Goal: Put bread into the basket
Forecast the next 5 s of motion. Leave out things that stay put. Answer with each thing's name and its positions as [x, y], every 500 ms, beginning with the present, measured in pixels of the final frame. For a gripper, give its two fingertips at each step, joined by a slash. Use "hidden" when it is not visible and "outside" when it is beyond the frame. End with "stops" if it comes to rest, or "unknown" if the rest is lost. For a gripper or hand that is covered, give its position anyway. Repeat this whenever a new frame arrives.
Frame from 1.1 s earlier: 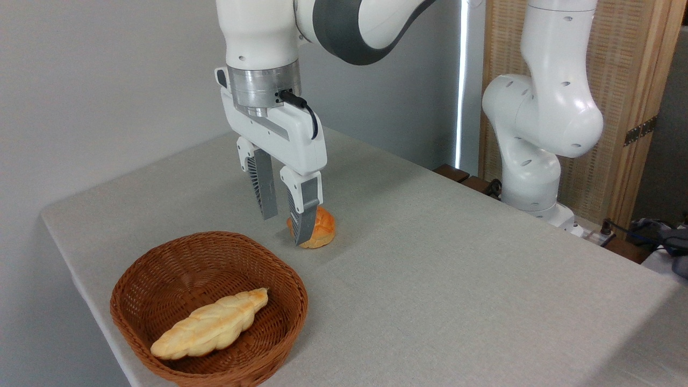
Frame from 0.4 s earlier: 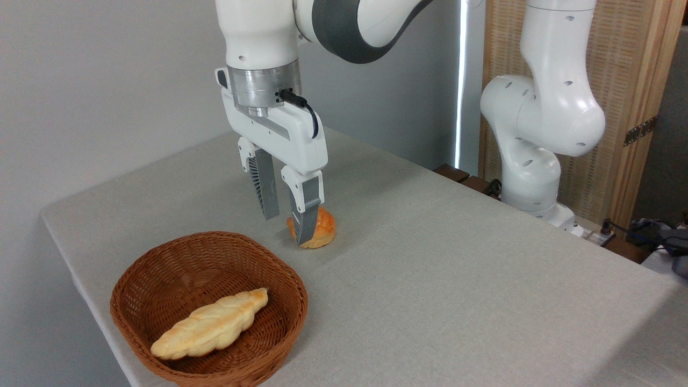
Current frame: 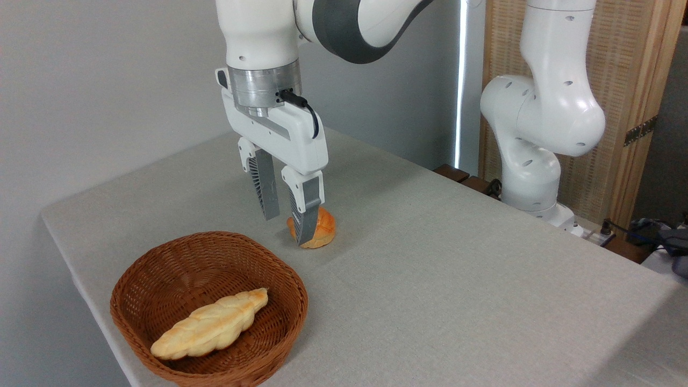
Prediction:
robot gripper: [271, 218]/[302, 243] [272, 219]/[303, 244] [277, 215]/[305, 239] [284, 210]/[308, 234] [291, 205]/[311, 228] [302, 209]/[319, 230] [309, 216]/[327, 239] [311, 217]/[328, 241] [311, 218]/[328, 242] [311, 219]/[327, 241] [314, 223]/[325, 238]

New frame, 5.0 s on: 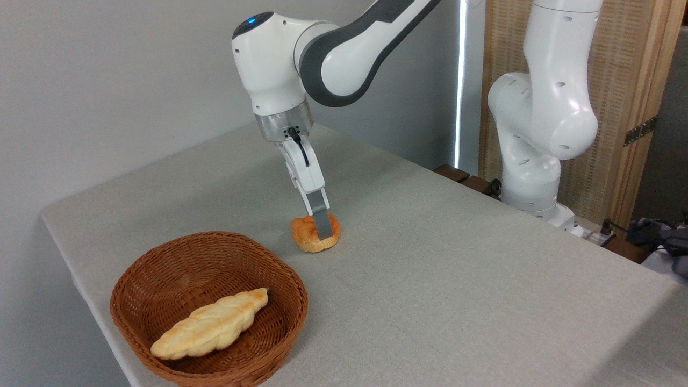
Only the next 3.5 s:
round orange bread roll: [316, 232] [284, 214] [244, 212] [215, 231] [199, 259] [198, 285] stops
robot gripper: [314, 223]/[325, 238] [285, 205]/[295, 220] [245, 204]/[258, 219] [217, 222]/[231, 240] [199, 236]/[217, 258] [195, 236]/[218, 265] [197, 236]/[222, 265] [209, 233]/[235, 261]

